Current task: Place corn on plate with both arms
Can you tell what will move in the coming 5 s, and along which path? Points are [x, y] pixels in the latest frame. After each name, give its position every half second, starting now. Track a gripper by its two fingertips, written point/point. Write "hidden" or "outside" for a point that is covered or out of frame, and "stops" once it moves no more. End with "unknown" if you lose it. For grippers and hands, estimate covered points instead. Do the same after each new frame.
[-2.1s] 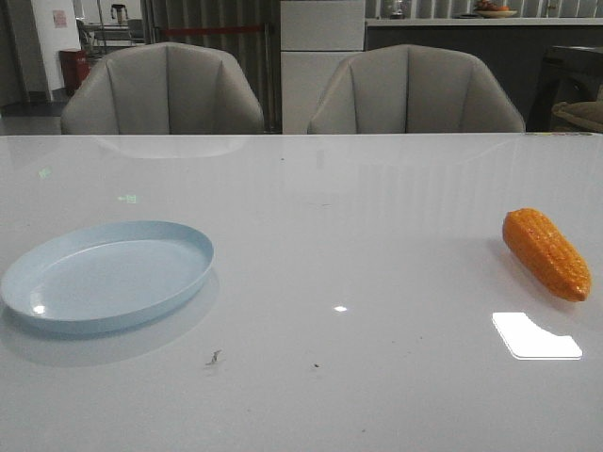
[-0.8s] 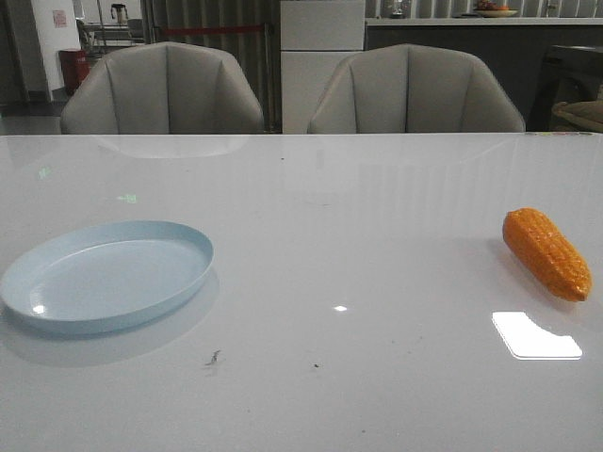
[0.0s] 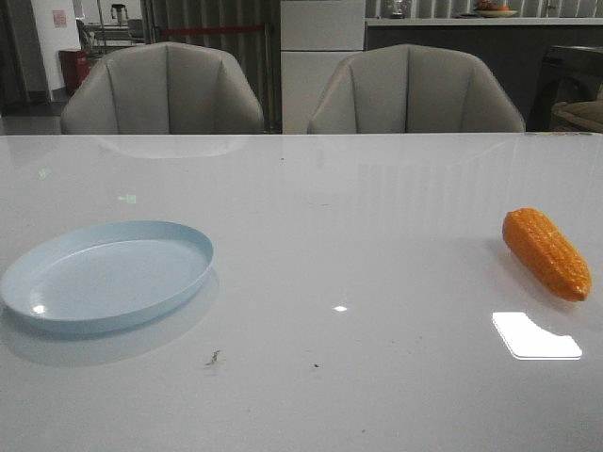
light blue plate: [107, 275] [107, 275] [107, 275] [107, 275] [107, 275] [107, 275] [109, 276] [111, 281] [124, 253] [156, 178] [282, 183]
robot's left gripper: outside outside outside outside outside outside/[1, 249] [4, 288]/[42, 295] [29, 283]/[41, 284] [23, 279]/[35, 279] [82, 150]/[92, 149] [192, 150]/[202, 149]

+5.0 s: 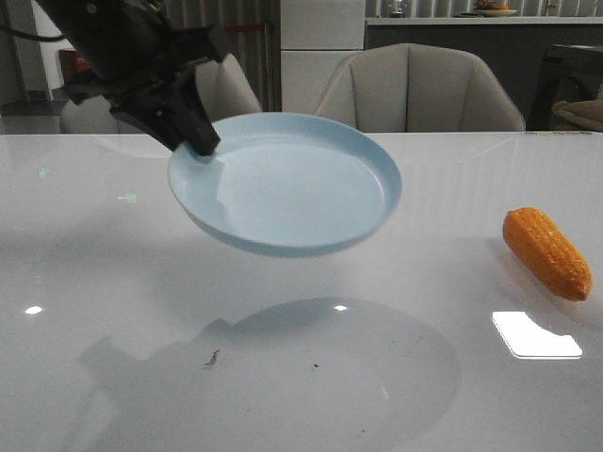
light blue plate: [285, 184] [292, 251] [299, 304] stops
orange corn cob: [546, 254] [546, 254] [546, 254] [546, 254] [546, 254] [546, 254] [546, 254] [546, 254] [547, 254] [546, 253] [463, 219]
robot's left gripper: [194, 153]/[204, 151] [217, 248]/[227, 247] [204, 275]/[241, 273] [199, 161]/[232, 158] outside outside outside outside outside stops
robot's right gripper: outside outside outside outside outside outside [583, 107]/outside [516, 195]/[570, 197] [514, 249]/[568, 249] [519, 257]/[563, 257] [469, 201]/[507, 198]

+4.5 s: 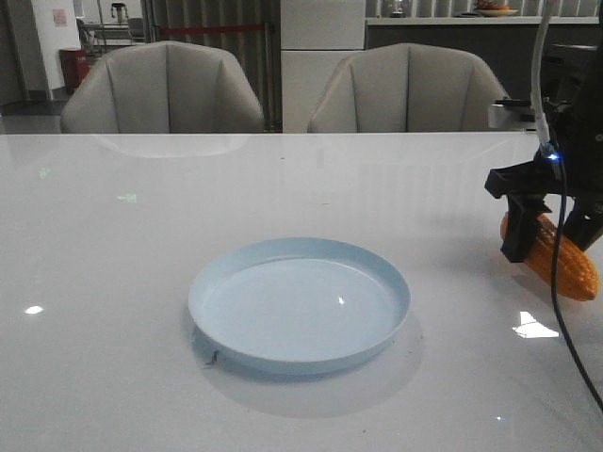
orange corn cob: [549, 254] [467, 221] [384, 197] [317, 226] [309, 296] [302, 296] stops
robot's right gripper: [519, 257]/[563, 257] [473, 203]/[511, 200] [349, 203]/[388, 200] [281, 217]/[322, 211] [273, 301]/[316, 295] [261, 291]/[314, 284] [258, 158]/[307, 155] outside outside outside outside

